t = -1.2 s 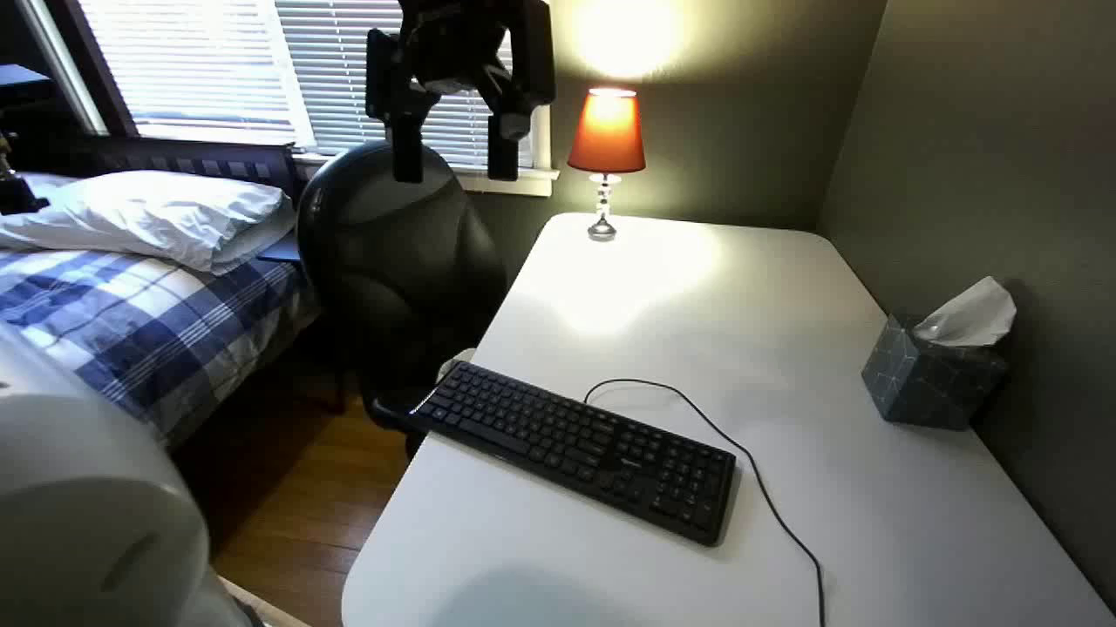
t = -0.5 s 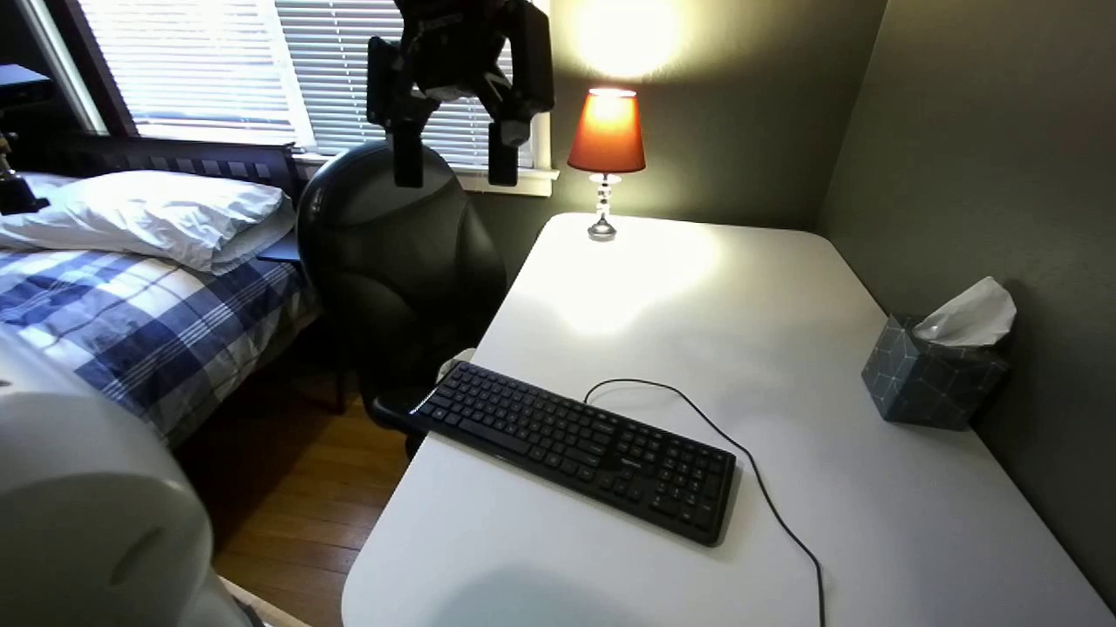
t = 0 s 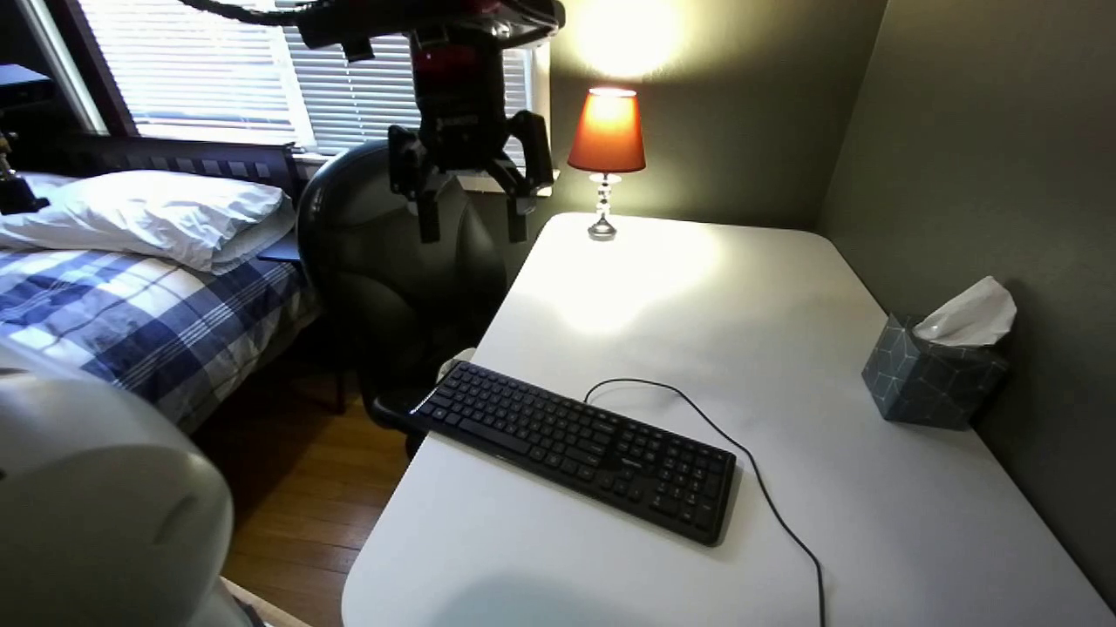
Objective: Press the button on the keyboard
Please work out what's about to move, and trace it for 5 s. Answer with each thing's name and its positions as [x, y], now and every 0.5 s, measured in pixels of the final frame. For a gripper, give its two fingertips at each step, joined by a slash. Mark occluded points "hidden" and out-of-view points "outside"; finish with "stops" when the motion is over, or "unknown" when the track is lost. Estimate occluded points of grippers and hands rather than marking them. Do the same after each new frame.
gripper: [519, 243]/[438, 244] [514, 297]/[438, 297] [490, 322]/[420, 313] [487, 330]/[425, 315] [491, 326]/[430, 312] [490, 332]/[434, 321] [471, 351]/[442, 345] [457, 362]/[456, 362] [459, 364]/[459, 364] stops

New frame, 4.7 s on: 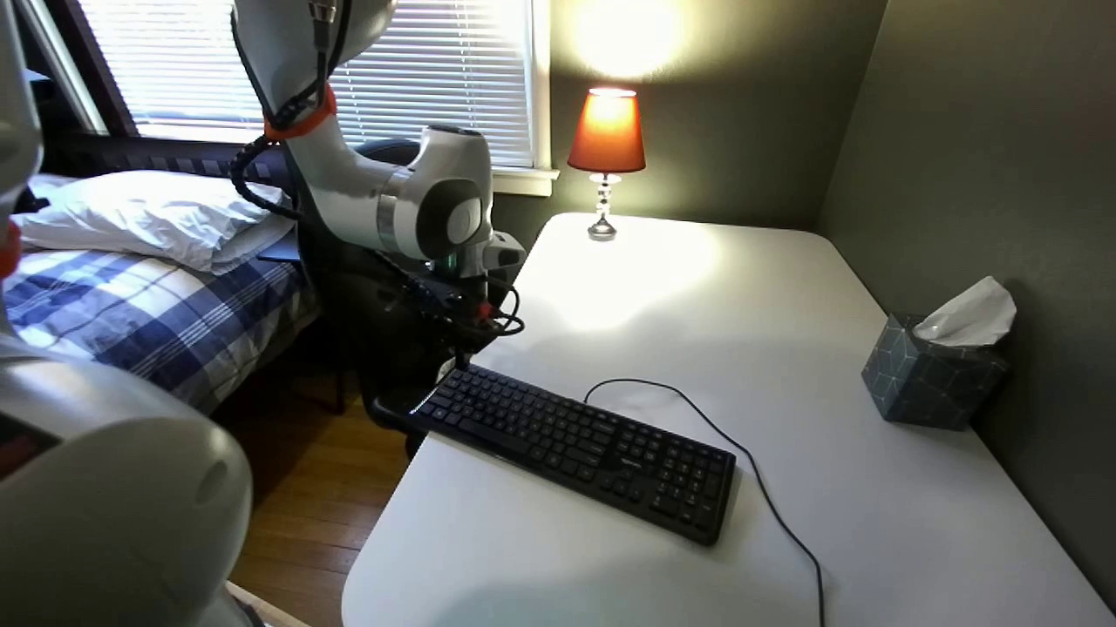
gripper: [463, 367]/[462, 367] [465, 368]/[464, 368] [466, 370]/[466, 369] [466, 372]/[466, 372] [468, 371]/[468, 371] [470, 372]/[469, 372] [470, 372]/[470, 372] [470, 372]/[470, 372] [469, 371]/[469, 370] [466, 356]/[462, 355] [483, 342]/[451, 333]

